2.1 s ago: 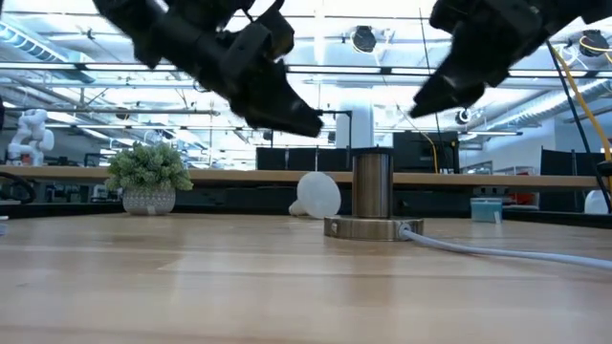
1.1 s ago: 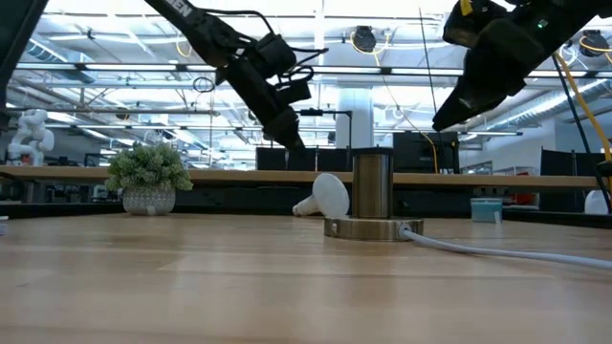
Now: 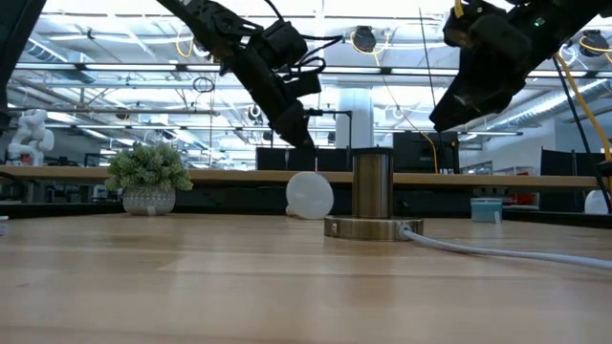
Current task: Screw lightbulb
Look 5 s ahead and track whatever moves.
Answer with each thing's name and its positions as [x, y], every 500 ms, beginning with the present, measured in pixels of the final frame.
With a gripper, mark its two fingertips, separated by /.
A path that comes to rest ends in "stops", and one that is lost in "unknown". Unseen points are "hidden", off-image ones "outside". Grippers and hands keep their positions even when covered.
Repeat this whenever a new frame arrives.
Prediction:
white lightbulb: [310, 196] [289, 195] [280, 194] [265, 194] [258, 195] [256, 196] [253, 196] [250, 197] [274, 167] [327, 119] [379, 67]
robot's left gripper: [311, 149]/[316, 155] [292, 154]/[302, 163] [273, 191]/[277, 196] [281, 137]/[282, 139] [270, 135]/[275, 134] [242, 127]/[249, 113] [217, 134]/[226, 120] [216, 130]/[227, 116] [216, 130]/[228, 117] [215, 129]/[229, 115] [248, 134]/[260, 117]
robot's right gripper: [432, 119]/[437, 129] [430, 119]/[435, 127] [430, 120]/[435, 127] [428, 119]/[434, 124] [385, 123]/[390, 125] [297, 146]/[302, 146] [255, 190]/[266, 186] [255, 205]/[265, 202] [280, 188]/[284, 186] [337, 115]/[339, 118] [388, 60]/[390, 72]

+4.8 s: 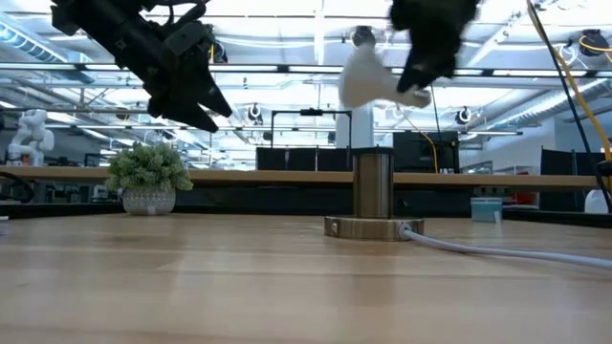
white lightbulb: [381, 80] [378, 48] [368, 57] [346, 83] [361, 99] [372, 97] [372, 98] [373, 99] [387, 100] stops
metal lamp base with socket: [373, 198] [373, 198] [373, 198] [373, 198] [381, 198] [383, 198] [385, 198] stops
robot's left gripper: [219, 131]/[232, 116] [299, 146]/[309, 124] [339, 151]/[343, 128] [342, 139]/[342, 130] [346, 132]/[346, 125] [350, 123]/[350, 115] [350, 120]/[350, 110] [358, 110]/[359, 99] [352, 131]/[354, 122] [355, 121]/[354, 111] [355, 119]/[355, 108]
robot's right gripper: [402, 90]/[404, 96] [387, 75]/[386, 86] [382, 85]/[379, 99] [361, 117]/[361, 123] [366, 144]/[369, 154] [366, 128]/[369, 140] [371, 122]/[373, 134] [371, 123]/[373, 134] [373, 128]/[375, 138] [376, 130]/[375, 139] [377, 132]/[374, 137]

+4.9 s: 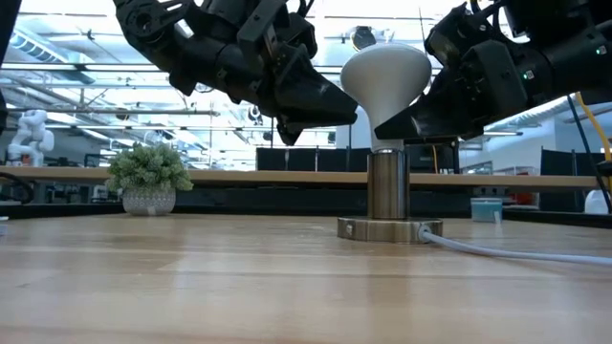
robot's left gripper: [355, 119]/[355, 109] [357, 115]/[357, 104] [368, 130]/[368, 117] [363, 158]/[364, 149] [363, 142]/[361, 128] [367, 136]/[366, 122] [366, 128]/[365, 115] [360, 129]/[360, 117] [366, 124]/[366, 111] [369, 117]/[369, 104] [368, 110]/[367, 96]

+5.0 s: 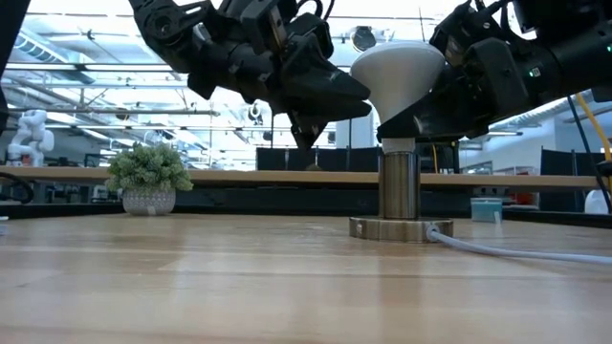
robot's left gripper: [368, 110]/[367, 96] [374, 117]/[374, 106] [372, 110]/[371, 97] [374, 115]/[375, 105] [365, 134]/[366, 124] [375, 109]/[374, 97] [373, 118]/[374, 108] [374, 111]/[373, 99] [376, 110]/[375, 99] [364, 137]/[365, 128] [377, 112]/[378, 103]

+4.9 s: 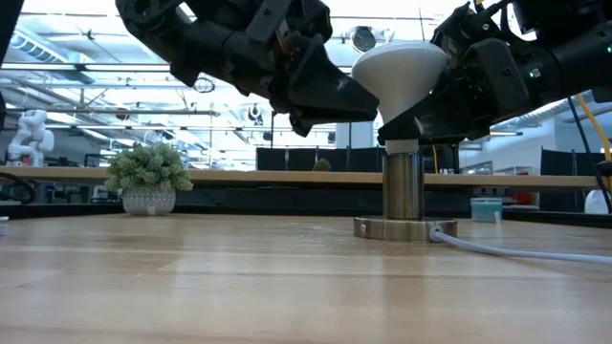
white lightbulb: [400, 97] [400, 97] [401, 98] [403, 98] [406, 97] [406, 97] [407, 97] [409, 97] [412, 97] [415, 97] [419, 96]
metal lamp base with socket: [404, 198] [404, 198] [404, 198] [407, 198] [411, 198] [411, 198] [411, 198] [412, 198] [413, 198] [416, 198] [422, 198]
robot's left gripper: [375, 116]/[376, 107] [388, 121]/[388, 111] [387, 126]/[388, 117] [382, 135]/[383, 126] [385, 129]/[387, 120] [385, 127]/[387, 118] [386, 127]/[387, 117] [386, 126]/[387, 117] [386, 126]/[387, 117] [386, 122]/[386, 111] [400, 105]/[401, 94]
robot's right gripper: [380, 133]/[379, 139] [380, 133]/[379, 139] [380, 133]/[380, 140] [382, 138]/[382, 145] [382, 138]/[382, 146] [384, 144]/[384, 149] [384, 144]/[386, 149] [394, 135]/[399, 138] [399, 134]/[403, 139] stops

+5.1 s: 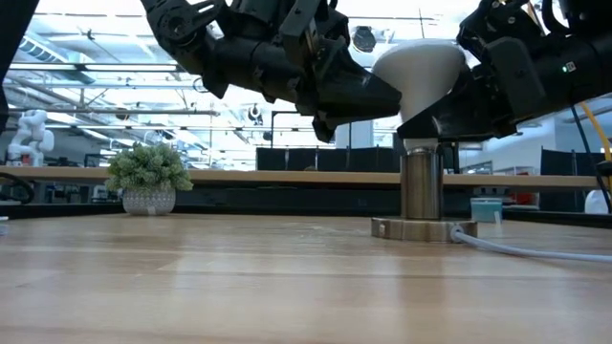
robot's left gripper: [398, 110]/[399, 99] [394, 119]/[395, 108] [397, 112]/[398, 100] [397, 115]/[399, 105] [387, 132]/[388, 121] [392, 123]/[392, 114] [384, 132]/[384, 122] [396, 113]/[396, 103] [397, 108]/[397, 96] [402, 98]/[402, 87] [396, 116]/[397, 107]

